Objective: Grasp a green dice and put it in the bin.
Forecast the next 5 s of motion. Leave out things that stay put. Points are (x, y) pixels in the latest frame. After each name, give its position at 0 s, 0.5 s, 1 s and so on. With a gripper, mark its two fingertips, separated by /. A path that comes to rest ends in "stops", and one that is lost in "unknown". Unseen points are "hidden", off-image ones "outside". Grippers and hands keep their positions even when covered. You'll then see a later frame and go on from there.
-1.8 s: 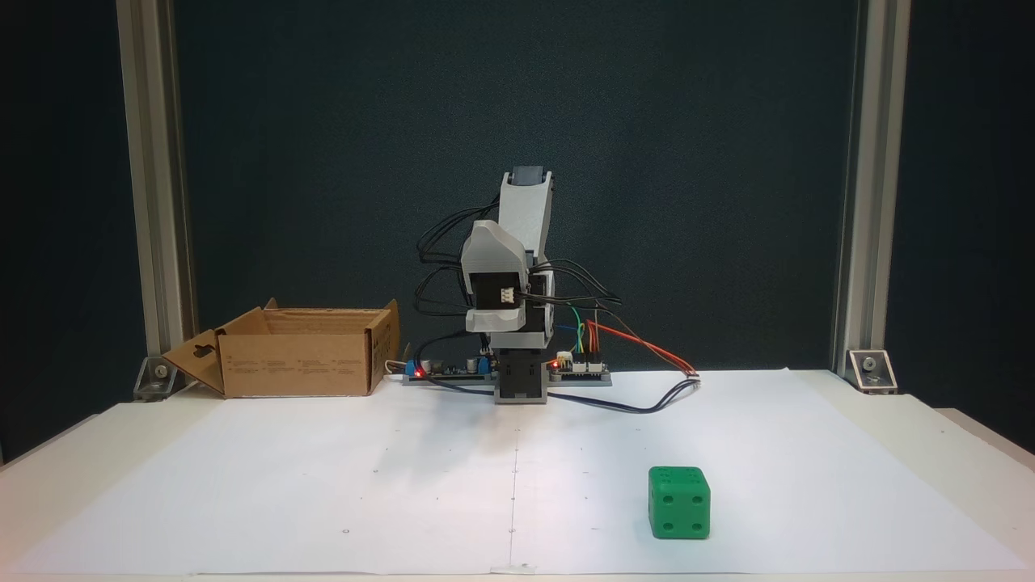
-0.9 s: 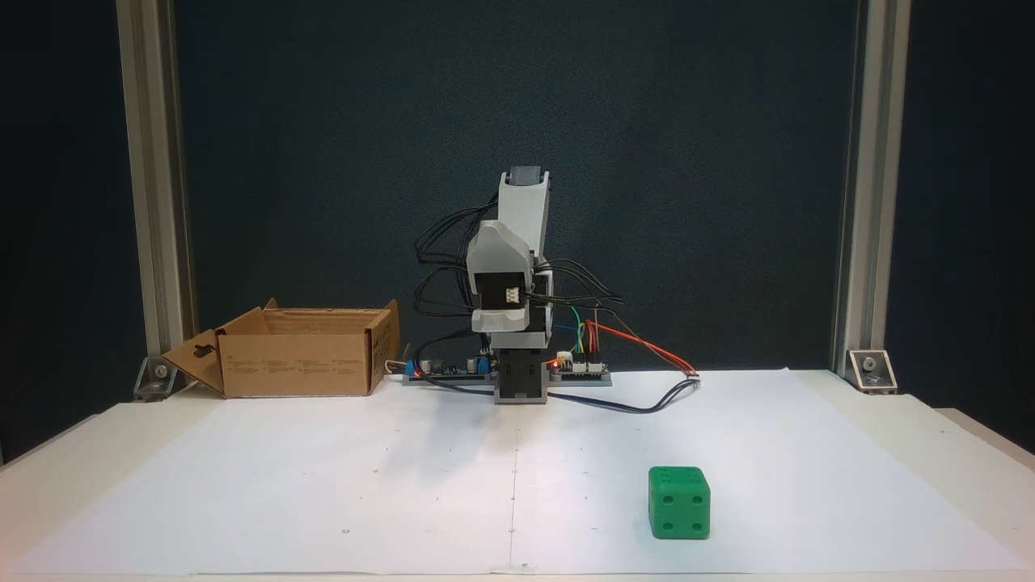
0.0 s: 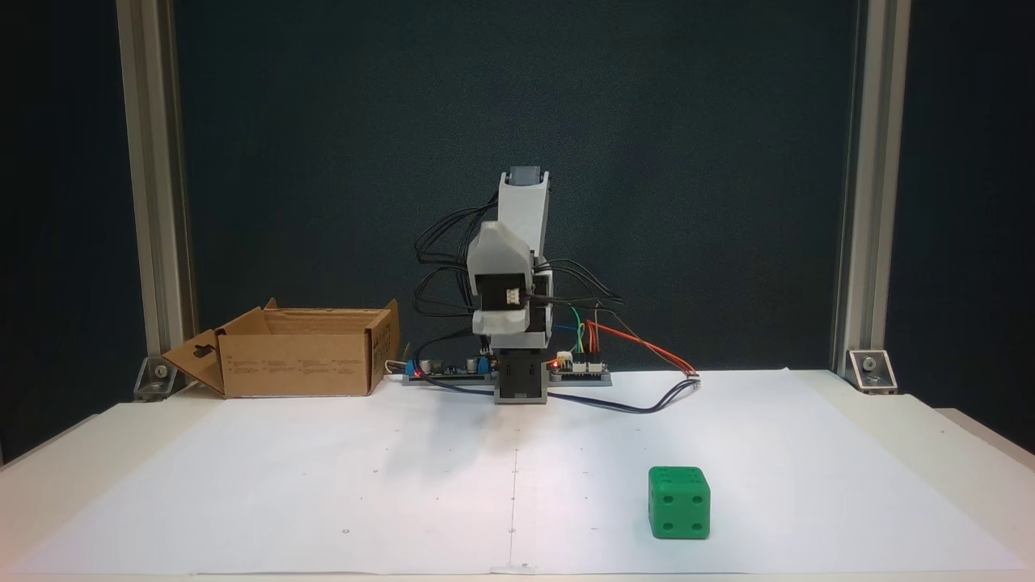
gripper: (504, 191)/(502, 252) (499, 230)/(501, 301) (521, 244)/(524, 301) (566, 239)/(563, 278) (648, 179)/(637, 233) (697, 216)/(696, 260) (750, 275)/(740, 309) (753, 356)/(740, 371) (716, 360)/(712, 375) (738, 366)/(730, 383) (742, 412)/(732, 418)

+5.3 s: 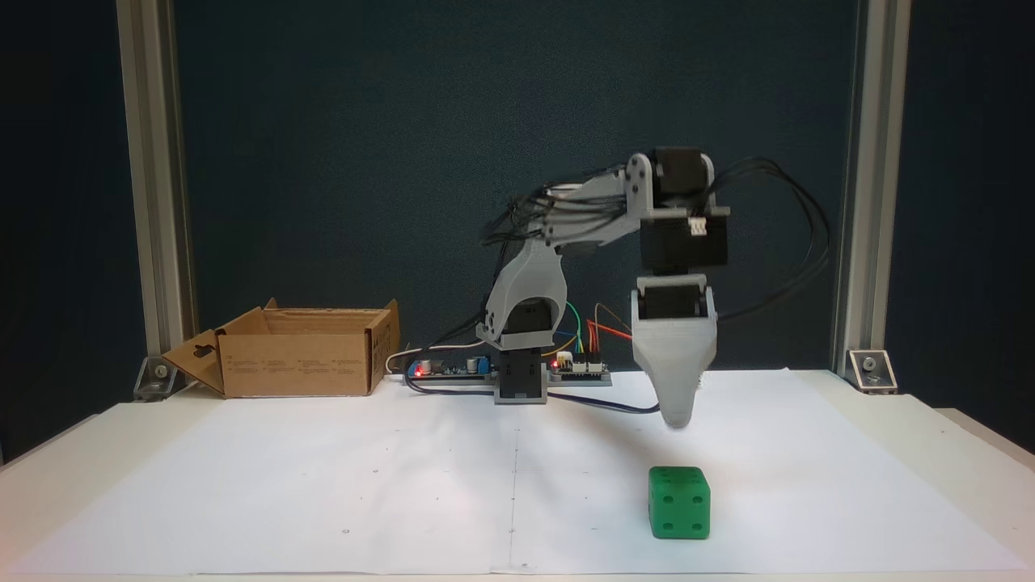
green dice: (679, 503) (679, 503) (679, 503) (679, 503) (678, 500) (663, 495) (605, 408) (493, 261) (371, 234) (319, 275) (319, 317)
gripper: (742, 428)/(732, 431) (746, 515)/(733, 500) (742, 548)/(730, 527) (736, 563)/(726, 538) (741, 569)/(730, 546) (735, 565)/(729, 553) (666, 494)/(669, 490) (464, 233)/(484, 258) (256, 196)/(284, 220) (249, 266)/(275, 276) (243, 316)/(269, 323)

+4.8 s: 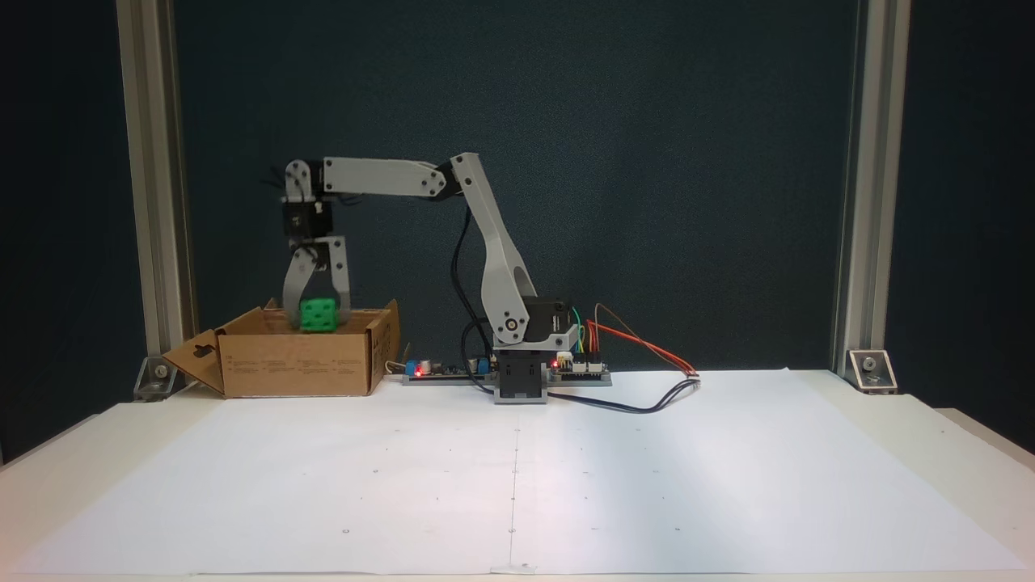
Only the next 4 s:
gripper: (257, 318)/(283, 322) (245, 318)/(278, 326) (196, 178)/(245, 220) (340, 191)/(385, 247) (512, 189)/(524, 260) (488, 225)/(501, 298) (493, 209)/(503, 280) (504, 201)/(513, 266) (505, 196)/(513, 260)

